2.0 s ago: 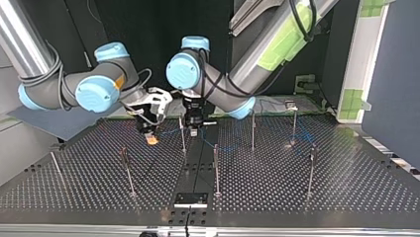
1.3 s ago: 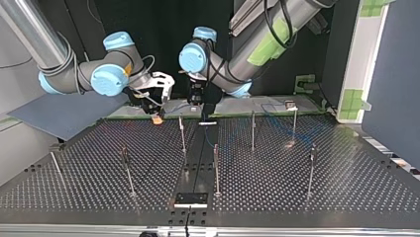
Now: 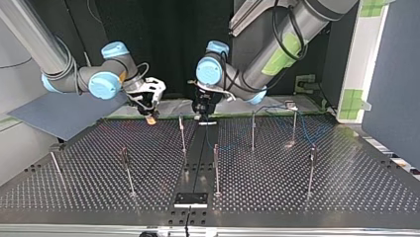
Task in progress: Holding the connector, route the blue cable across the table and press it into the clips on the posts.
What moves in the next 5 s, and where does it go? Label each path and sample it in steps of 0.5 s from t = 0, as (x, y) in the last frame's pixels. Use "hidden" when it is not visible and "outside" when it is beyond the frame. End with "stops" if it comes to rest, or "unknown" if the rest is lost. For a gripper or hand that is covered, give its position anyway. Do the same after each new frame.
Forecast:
blue cable with connector: (241, 129) (240, 130) (239, 131) (238, 131) (237, 131) (234, 131) stops
robot's left gripper: (197, 119) (194, 116) (201, 139) (200, 137) (200, 125) (190, 115) (171, 107) (165, 99) (161, 105) (159, 118) (162, 126)
robot's right gripper: (154, 116) (150, 118) (145, 121) (142, 126) (140, 126) (133, 127) stops

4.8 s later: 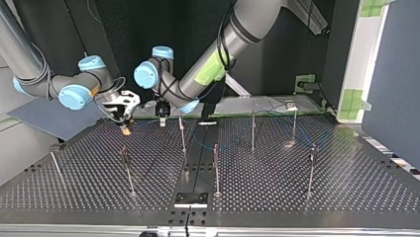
blue cable with connector: (231, 131) (231, 131) (231, 131) (228, 132) (223, 133) (219, 135) (217, 135) stops
robot's left gripper: (163, 121) (162, 126) (162, 124) (161, 128) (149, 137) (139, 135) (136, 138) (144, 156) (153, 168) (152, 160) (153, 153)
robot's right gripper: (130, 127) (130, 127) (130, 127) (126, 132) (111, 144) (98, 148) (97, 151) (100, 151) (97, 157) stops

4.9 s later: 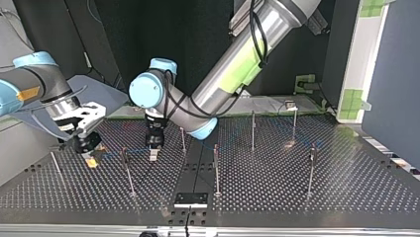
robot's left gripper: (153, 154) (150, 144) (141, 140) (155, 142) (159, 133) (170, 124) (177, 113) (185, 101) (194, 90) (202, 80) (211, 69)

